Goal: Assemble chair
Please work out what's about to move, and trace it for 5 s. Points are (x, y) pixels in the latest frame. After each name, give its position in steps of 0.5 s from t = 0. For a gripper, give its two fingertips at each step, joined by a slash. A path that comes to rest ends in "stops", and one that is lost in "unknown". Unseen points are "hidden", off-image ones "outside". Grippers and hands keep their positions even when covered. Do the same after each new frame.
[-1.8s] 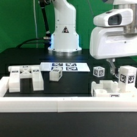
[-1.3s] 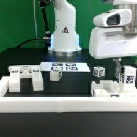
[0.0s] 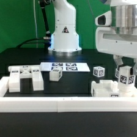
gripper: (123, 72)/(133, 74) (125, 71)/(132, 74) (119, 70)/outside (116, 72)/outside (116, 74)/outside (122, 73)/(133, 72) (122, 73)/(133, 73) (122, 72)/(133, 74) (123, 72)/(132, 75) (125, 72)/(131, 75) (123, 71)/(133, 76)

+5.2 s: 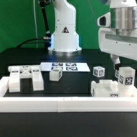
gripper: (120, 70)/outside (117, 72)/outside (116, 74)/outside (116, 74)/outside (121, 74)/(132, 73) (121, 73)/(132, 74) (123, 73)/(131, 75) (126, 72)/(131, 75) (121, 71)/outside (117, 73)/outside (116, 73)/outside

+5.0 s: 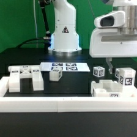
white chair leg: (127, 81) (127, 81) (127, 81) (126, 81) (126, 81) (127, 81) (127, 81) (127, 81) (127, 81) (127, 81) (121, 82)
white chair seat: (112, 90) (112, 90) (112, 90) (112, 90) (112, 91) (112, 91) (112, 91) (112, 91) (112, 91) (112, 91) (107, 90)
gripper: (116, 73)/outside (119, 73)/(136, 73) (122, 73)/(133, 73) (122, 72)/(133, 74) (124, 72)/(132, 74) (125, 72)/(131, 75) (119, 71)/outside (115, 73)/outside (115, 73)/outside (122, 73)/(132, 72) (118, 73)/(129, 73)

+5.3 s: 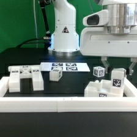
gripper: (113, 73)/(126, 74) (105, 68)/(131, 69) (98, 63)/(123, 64) (87, 59)/(110, 59) (69, 56)/(91, 56) (62, 58)/(83, 58) (49, 60)/(69, 60) (45, 62)/(65, 63) (44, 63)/(63, 64) (45, 65)/(64, 66) (46, 66)/(65, 68)

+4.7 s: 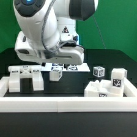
white chair leg: (56, 74) (56, 74) (56, 74) (56, 74) (56, 74) (57, 74) (57, 74) (61, 66) (64, 60) (73, 54) (79, 53)
gripper: (45, 65)/(64, 67) (47, 67)/(65, 69) (46, 67)/(64, 69) (47, 70)/(65, 71) (48, 73)/(66, 74) (49, 73)/(65, 74) (53, 74)/(61, 74) (56, 67)/(64, 68) (61, 53)/(70, 54) (67, 53)/(76, 55) (75, 50)/(85, 50)

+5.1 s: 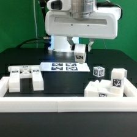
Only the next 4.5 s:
white chair leg: (80, 54) (95, 57) (96, 59) (97, 62) (97, 65) (95, 67) (94, 70) (94, 73) (95, 77) (95, 79)
gripper: (76, 50)/(85, 51) (90, 53)/(100, 53) (91, 54)/(102, 54) (94, 56)/(105, 56) (92, 59)/(103, 59) (89, 61)/(100, 62) (89, 63)/(100, 64) (89, 65)/(100, 65) (90, 70)/(100, 70) (90, 72)/(101, 73)

